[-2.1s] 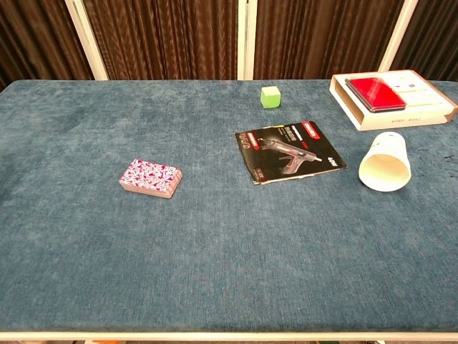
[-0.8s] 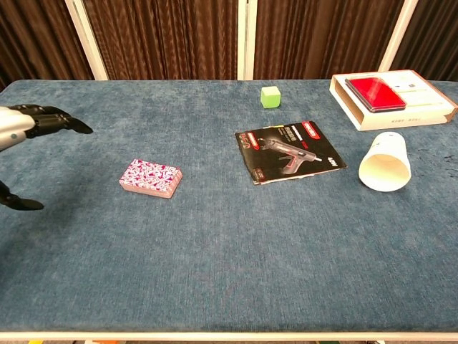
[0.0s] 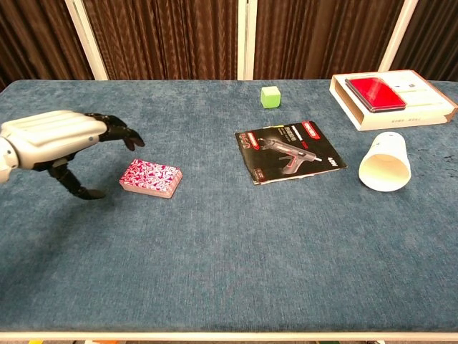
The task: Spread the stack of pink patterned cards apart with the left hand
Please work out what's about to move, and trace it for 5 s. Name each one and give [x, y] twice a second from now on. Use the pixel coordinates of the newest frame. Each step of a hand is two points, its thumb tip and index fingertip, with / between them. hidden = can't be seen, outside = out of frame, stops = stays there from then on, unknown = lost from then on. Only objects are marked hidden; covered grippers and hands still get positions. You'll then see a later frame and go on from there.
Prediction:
pink patterned card packet: [151, 176] [151, 176] [151, 176] [151, 176] [151, 176] [151, 176] [151, 176] [152, 175] [150, 171] [137, 161] [99, 135]
left hand: [104, 194]/[144, 145] [115, 193]/[147, 153] [126, 196]/[156, 157] [131, 196]/[158, 161] [134, 194]/[159, 162] [136, 192]/[159, 162] [138, 190]/[157, 163] [139, 188]/[155, 162] [137, 184]/[154, 157] [125, 174]/[141, 147] [88, 148]/[101, 123]

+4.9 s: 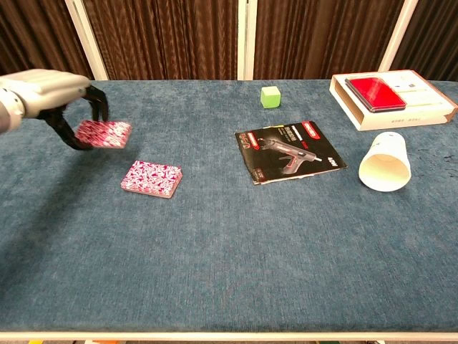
pink patterned card packet: [103, 134] [84, 140] [99, 149] stops
left hand: [92, 147]/[104, 121] [75, 152]/[86, 128] [89, 157]/[112, 107] [120, 180]/[158, 127] [132, 194]/[167, 146] [135, 196]/[161, 157] [138, 197]/[160, 162] [142, 195]/[162, 164] [145, 193]/[161, 166] stops

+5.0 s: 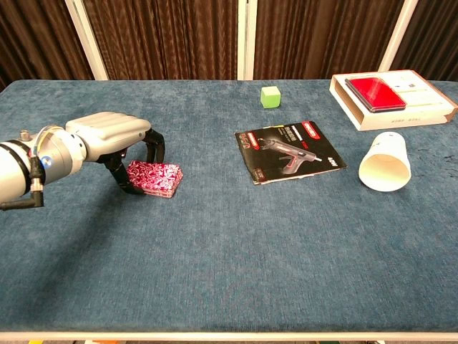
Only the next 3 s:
pink patterned card packet: [152, 176] [150, 175] [154, 171] [163, 150] [175, 143] [188, 148] [188, 148]
left hand: [143, 191]/[160, 163] [141, 190]/[157, 161] [145, 185]/[160, 156] [154, 163]/[168, 136] [167, 153]/[180, 127] [170, 152]/[187, 117] [123, 146]/[145, 98]

